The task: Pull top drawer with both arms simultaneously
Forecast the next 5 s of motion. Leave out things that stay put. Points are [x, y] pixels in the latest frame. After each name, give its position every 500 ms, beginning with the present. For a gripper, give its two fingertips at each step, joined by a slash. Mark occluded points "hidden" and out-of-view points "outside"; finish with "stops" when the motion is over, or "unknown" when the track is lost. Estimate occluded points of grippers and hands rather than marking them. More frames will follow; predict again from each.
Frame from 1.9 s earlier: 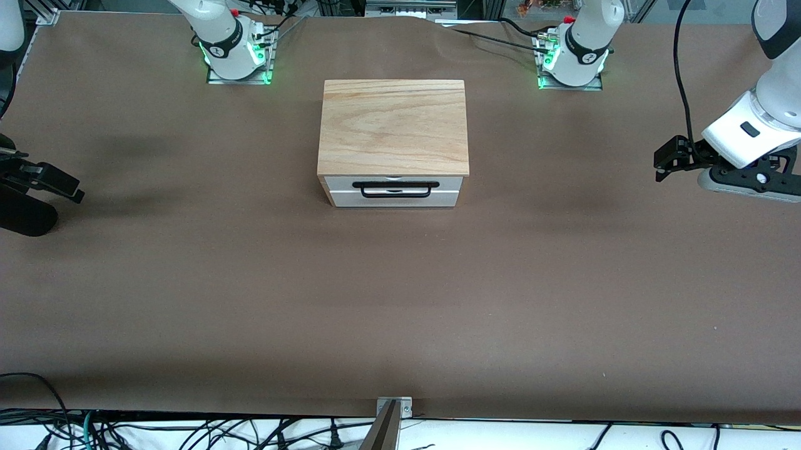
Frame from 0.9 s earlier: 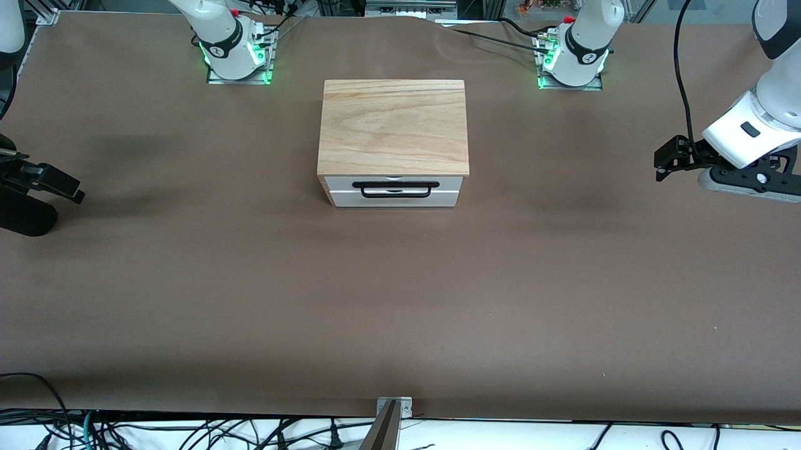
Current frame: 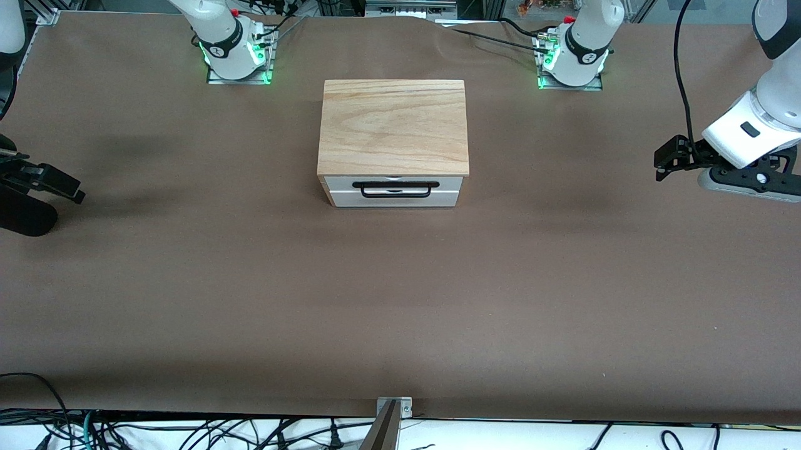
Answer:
robot's left gripper: [659, 176]/[712, 184] [659, 176]/[712, 184] [659, 176]/[712, 184] [637, 176]/[685, 186] [546, 180]/[577, 193] [469, 192]/[487, 208] [428, 197]/[432, 212] [421, 185]/[424, 198] [416, 189]/[417, 192] stops
robot's right gripper: [31, 190]/[79, 199] [31, 190]/[79, 199] [32, 190]/[80, 200] [128, 218]/[165, 222] [204, 231]/[223, 236] [263, 251]/[268, 253] [318, 237]/[318, 231] [352, 217]/[350, 207] [368, 204]/[366, 192] [369, 198]/[367, 185] [372, 192]/[370, 183]

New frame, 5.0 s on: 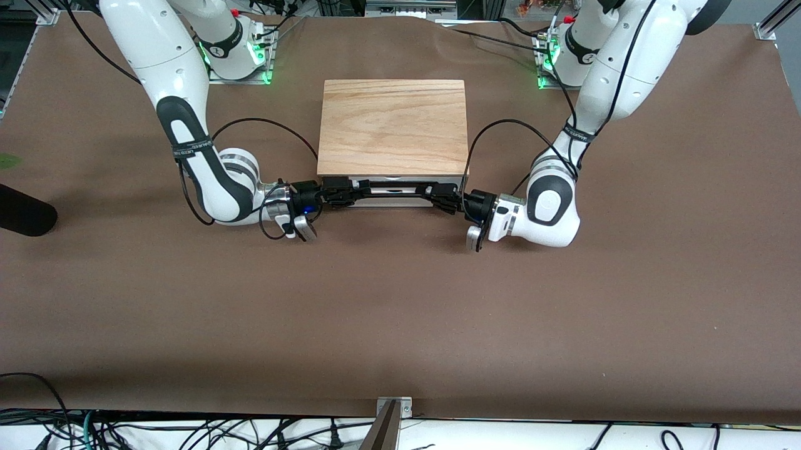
wooden drawer with white front and black handle: [393, 141] [393, 141] [393, 142] [392, 151] [390, 170] [388, 188] [388, 194] stops
robot's left gripper: [416, 189]/[417, 192] [416, 189]/[417, 192] [416, 189]/[417, 192] [415, 199]/[416, 202] [414, 220]/[414, 222] [411, 241]/[411, 243] [408, 253]/[409, 254] [403, 243]/[407, 251] [407, 243]/[411, 253] [429, 261]/[434, 272] [481, 273]/[496, 292]
robot's right gripper: [372, 192]/[370, 183] [371, 190]/[370, 185] [371, 190]/[370, 187] [370, 200]/[370, 197] [368, 220]/[367, 218] [364, 241]/[363, 238] [362, 253]/[361, 251] [338, 281]/[337, 277] [314, 290]/[315, 281] [292, 288]/[301, 287] [279, 282]/[298, 288]

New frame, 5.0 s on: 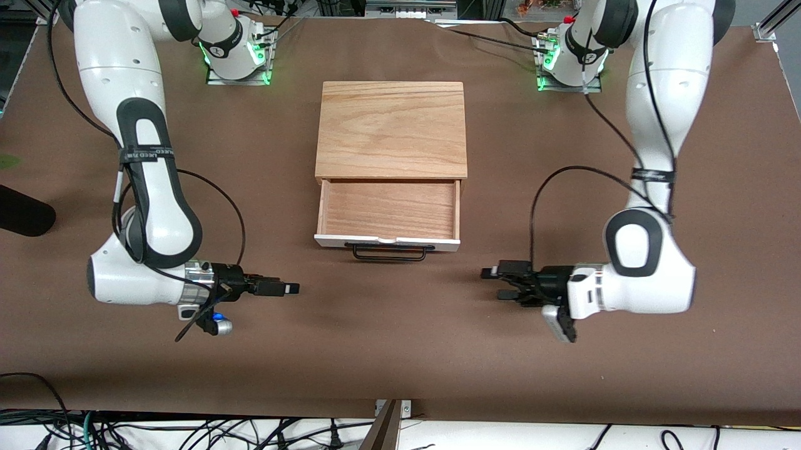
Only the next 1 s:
robot's left gripper: [483, 273]/[497, 292] [580, 244]/[604, 267] [647, 206]/[691, 226]
robot's right gripper: [279, 282]/[297, 288] [206, 272]/[235, 274] [113, 228]/[156, 228]

